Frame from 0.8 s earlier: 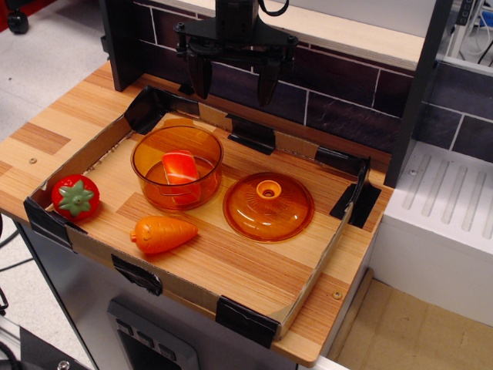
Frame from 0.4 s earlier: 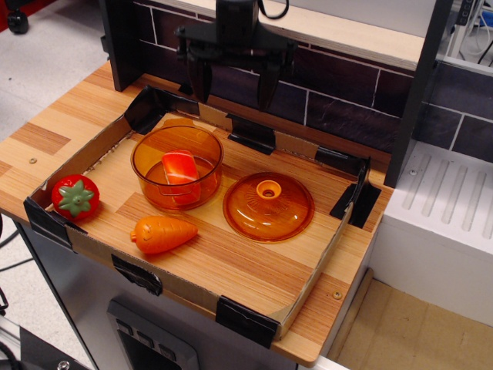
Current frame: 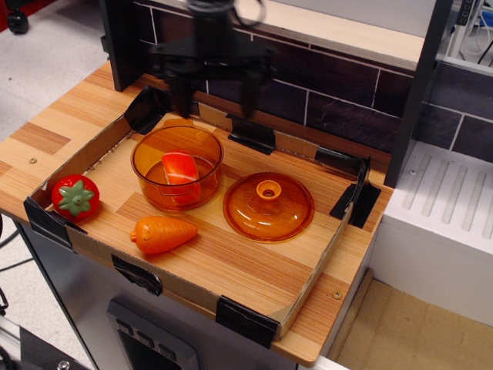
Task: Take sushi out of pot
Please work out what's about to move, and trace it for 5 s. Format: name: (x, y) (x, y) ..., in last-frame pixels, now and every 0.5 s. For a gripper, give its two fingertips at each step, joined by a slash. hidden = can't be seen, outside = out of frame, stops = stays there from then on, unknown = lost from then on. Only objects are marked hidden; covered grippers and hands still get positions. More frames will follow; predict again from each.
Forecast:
salmon sushi piece: (181, 177) (181, 177) (181, 177) (181, 177) (181, 177) (181, 177) (182, 162) (186, 124) (256, 132) (311, 163) (326, 179)
black robot gripper: (184, 116)/(248, 116) (144, 136)/(208, 131) (138, 150)/(201, 141) (145, 162)/(206, 151) (149, 169)/(207, 158) (152, 173)/(205, 164) (159, 157)/(200, 150) (159, 120)/(202, 110) (230, 125)/(276, 121) (288, 155)/(332, 155) (301, 165)/(350, 165)

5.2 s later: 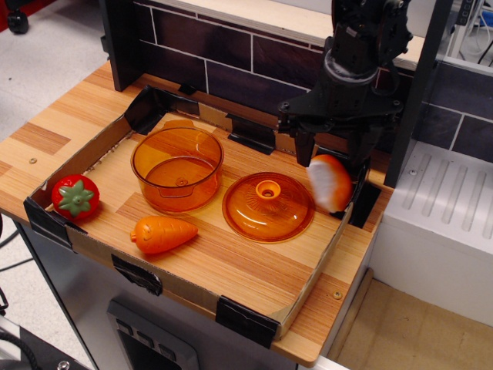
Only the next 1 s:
black robot gripper: (303, 166)/(355, 166) (296, 147)/(358, 137) (290, 98)/(358, 86)

